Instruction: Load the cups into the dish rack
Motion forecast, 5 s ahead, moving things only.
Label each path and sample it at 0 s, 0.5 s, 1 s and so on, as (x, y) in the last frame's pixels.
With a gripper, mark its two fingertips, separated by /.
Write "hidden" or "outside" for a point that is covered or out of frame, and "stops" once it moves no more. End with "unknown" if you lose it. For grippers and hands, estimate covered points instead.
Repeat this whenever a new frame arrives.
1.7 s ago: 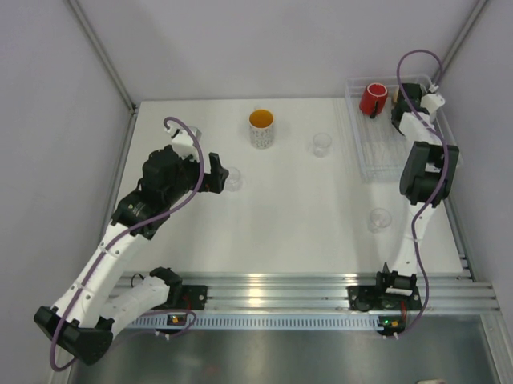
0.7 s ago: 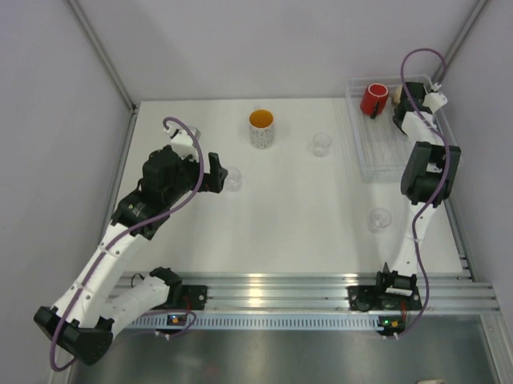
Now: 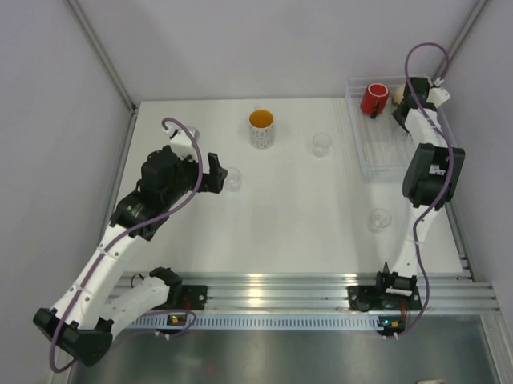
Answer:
patterned white mug with orange interior: (261, 129) (261, 129) (261, 129) (261, 129) (261, 129) (261, 129) (264, 131) (265, 141) (265, 147) (269, 168) (275, 179)
robot's left gripper: (197, 166)/(226, 171) (199, 156)/(228, 163) (217, 136)/(245, 139) (229, 119)/(252, 116) (238, 131)/(252, 119) (249, 137)/(259, 126) (250, 133)/(254, 130) (251, 140)/(254, 139) (248, 131)/(251, 132) (259, 153)/(261, 155) (266, 165)/(268, 168)
robot's right gripper: (401, 120)/(407, 127) (398, 118)/(412, 132) (364, 128)/(386, 143) (337, 154)/(360, 158) (340, 158)/(363, 160) (338, 162)/(361, 165) (338, 163)/(362, 165) (327, 167)/(347, 170) (313, 163)/(323, 171) (298, 166)/(301, 178) (292, 187)/(296, 199)

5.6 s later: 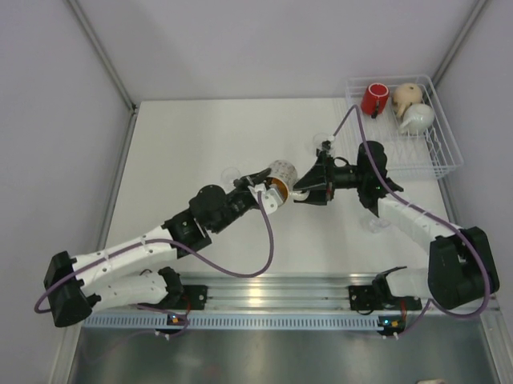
patterned white mug with orange interior: (281, 181) (281, 177) (278, 171) (277, 159) (294, 129) (320, 91) (373, 71) (400, 92) (402, 99) (394, 102) (386, 107)
robot's left gripper: (271, 170)/(273, 173) (273, 167)/(275, 170) (269, 161)/(276, 172) (264, 154)/(278, 174) (258, 150)/(276, 170) (253, 149)/(276, 165) (241, 155)/(264, 168) (242, 162)/(263, 175) (241, 166)/(263, 179) (234, 168)/(256, 181) (230, 168)/(252, 181)
robot's right gripper: (293, 188)/(293, 199) (291, 189)/(291, 193) (288, 184)/(287, 187) (291, 169)/(290, 173) (307, 139)/(305, 143) (325, 104)/(323, 107) (375, 81)/(375, 84) (395, 100)/(396, 103) (395, 109)/(398, 111) (389, 110)/(392, 112) (381, 117)/(385, 120)

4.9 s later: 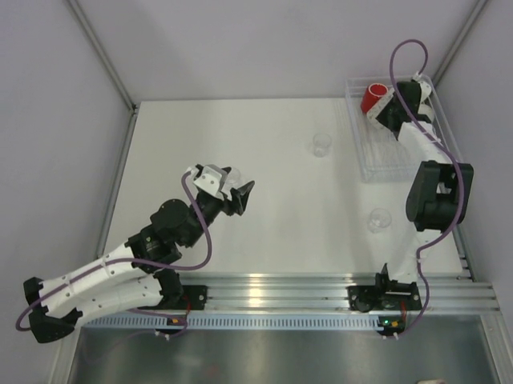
patterned white mug with orange interior: (386, 106) (384, 111) (376, 113) stops
robot's left gripper: (231, 168)/(253, 181) (229, 169)/(251, 182) (229, 170)/(251, 182) (229, 170)/(251, 183) (229, 170)/(251, 183) (229, 171)/(251, 184) (233, 172)/(256, 185) (245, 167)/(270, 180) (250, 154)/(274, 161) (217, 155)/(241, 156) (220, 169)/(240, 171)
robot's right gripper: (381, 117)/(385, 119) (381, 120)/(384, 122) (370, 119)/(373, 121) (367, 112)/(376, 118) (368, 109)/(375, 113) (367, 110)/(373, 113) (369, 112)/(376, 115) (360, 110)/(387, 117) (364, 107)/(395, 114) (344, 160)/(368, 165) (340, 165)/(362, 168)

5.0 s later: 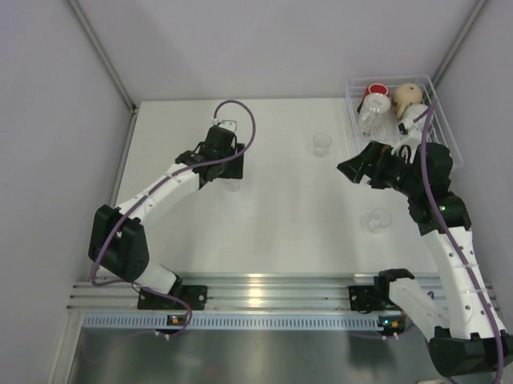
clear glass cup: (232, 178) (241, 178) (250, 177) (259, 176) (279, 160) (294, 154) (302, 161) (305, 164) (306, 165) (324, 146) hidden
robot's left gripper: (220, 170)/(239, 171) (226, 180)/(241, 182) (236, 185)/(239, 185) (260, 171)/(260, 171) (280, 157)/(280, 157) (286, 151)/(286, 151) (297, 160)/(297, 160) (299, 163)/(299, 163) (302, 166)/(297, 166) (291, 169)/(298, 172) (262, 175)/(281, 179)
robot's right gripper: (340, 165)/(362, 168) (340, 162)/(362, 166) (338, 164)/(360, 168) (331, 168)/(348, 170) (317, 168)/(329, 165) (310, 168)/(318, 159) (311, 168)/(316, 159) (310, 170)/(314, 161) (310, 168)/(314, 163) (325, 145)/(334, 147) (398, 133)/(410, 144)

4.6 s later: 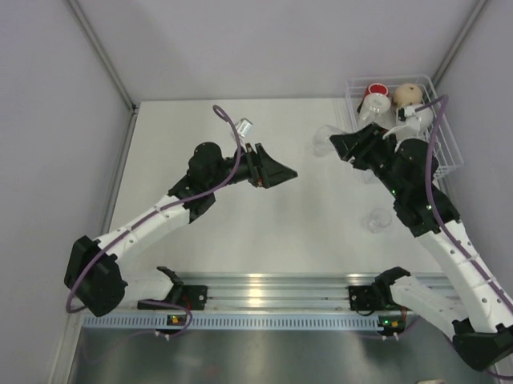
clear glass cup: (330, 139) hidden (426, 144) (426, 149) (427, 154) (427, 156) (427, 156) hidden hidden hidden hidden
robot's left gripper: (285, 170)/(296, 172) (258, 176)/(278, 181) (251, 180)/(272, 185) (252, 181)/(273, 185) (249, 178)/(271, 182) (246, 176)/(268, 181) (242, 175)/(265, 180) (262, 180)/(283, 188) (317, 184)/(338, 196) (332, 179)/(351, 190) (351, 204)/(368, 213)
robot's right gripper: (334, 136)/(346, 140) (411, 135)/(421, 148) (424, 138)/(432, 150) (425, 144)/(433, 156) (420, 155)/(427, 166) (420, 155)/(428, 166) (421, 149)/(435, 166) (422, 135)/(441, 153) (398, 132)/(420, 144) (399, 135)/(421, 145) (404, 139)/(427, 148)

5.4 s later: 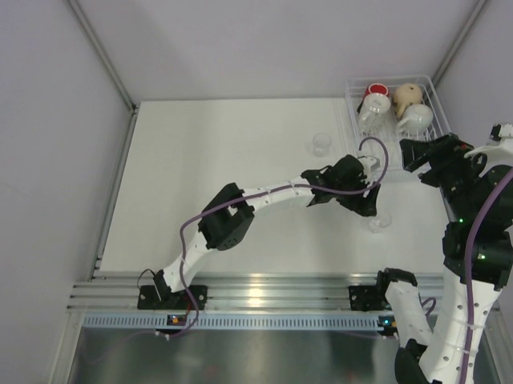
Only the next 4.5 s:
clear glass cup: (379, 220) (379, 222) (375, 222) (363, 226) (333, 175) (329, 162) (326, 154) (328, 153) (339, 142) (374, 125)
robot's left gripper: (358, 206)/(375, 214) (362, 211)/(374, 217) (366, 216)/(372, 219) (362, 222)/(362, 223) (325, 172)/(326, 172) (324, 159)/(324, 159) (324, 154)/(324, 153) (327, 155)/(323, 147) (325, 166)/(321, 153) (314, 171)/(324, 166)
robot's right gripper: (404, 139)/(427, 148) (406, 140)/(429, 149) (407, 140)/(430, 149) (404, 140)/(428, 149) (375, 142)/(392, 146) (332, 154)/(343, 151) (328, 156)/(336, 153) (331, 155)/(337, 152) (343, 144)/(352, 145) (374, 125)/(387, 131)

